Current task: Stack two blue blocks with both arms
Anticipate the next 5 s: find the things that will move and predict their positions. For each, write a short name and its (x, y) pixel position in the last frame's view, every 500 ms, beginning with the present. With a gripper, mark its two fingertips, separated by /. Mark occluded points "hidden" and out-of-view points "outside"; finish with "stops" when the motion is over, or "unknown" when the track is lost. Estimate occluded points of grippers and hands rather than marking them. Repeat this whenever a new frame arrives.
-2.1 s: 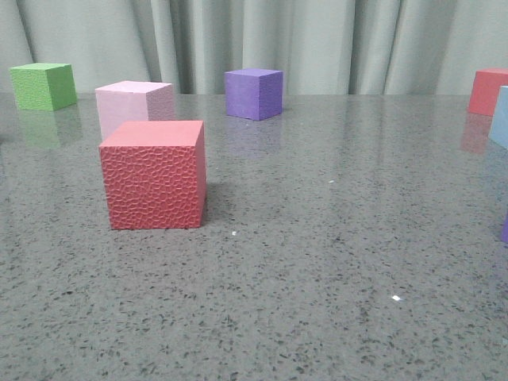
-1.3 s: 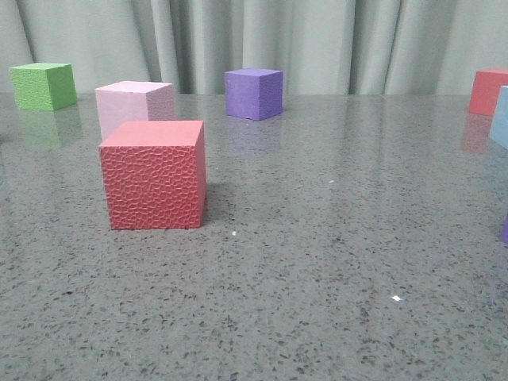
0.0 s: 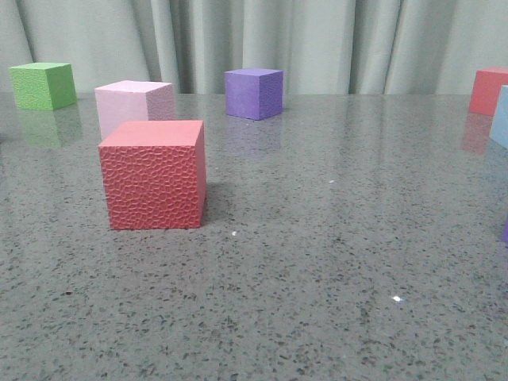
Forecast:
light blue block: (505, 117) (505, 117) (505, 117) (505, 117) (505, 117) (505, 118) (504, 119) (504, 121) (421, 95) (338, 70) (292, 105)
robot's right gripper: outside outside outside outside outside outside (503, 105)/outside (505, 117)/outside (432, 40)/(479, 47) (309, 64)/(353, 75) (267, 99)/(310, 106)

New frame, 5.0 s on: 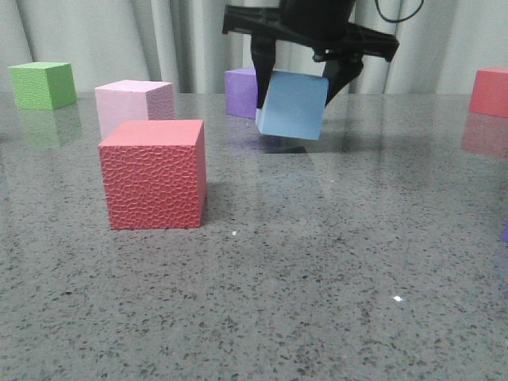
light blue block: (292, 105) (293, 113) (292, 121) stops
robot's right gripper: (267, 99)/(310, 106) (268, 106)/(310, 113) (261, 106)/(314, 115) (284, 41)/(340, 46) outside outside outside outside outside outside outside

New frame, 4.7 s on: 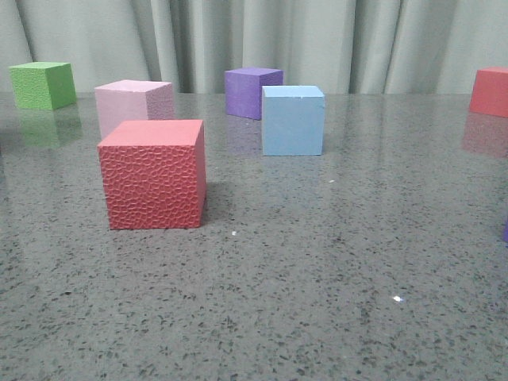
light blue block: hidden hidden hidden hidden hidden (48, 19) (118, 12) (225, 8) (271, 28) (284, 33) (289, 40)
robot's left gripper: outside outside outside outside outside outside outside outside outside outside/(275, 5) outside/(277, 12)

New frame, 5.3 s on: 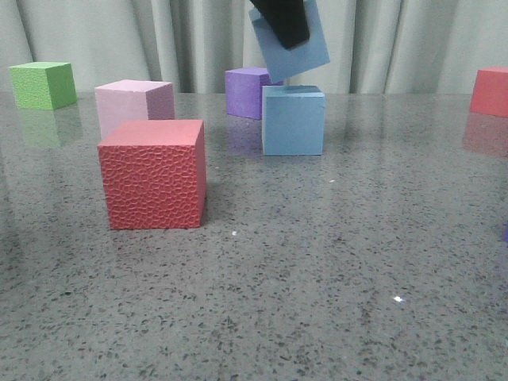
light blue block: (290, 41) (288, 43) (286, 46) (286, 52) (291, 56) (296, 60) stops
robot's left gripper: outside/(278, 12) outside/(276, 12) (265, 8)/(274, 23) (266, 8)/(274, 24) (266, 8)/(274, 24) (265, 6)/(276, 26) (264, 4)/(277, 27) outside outside outside outside

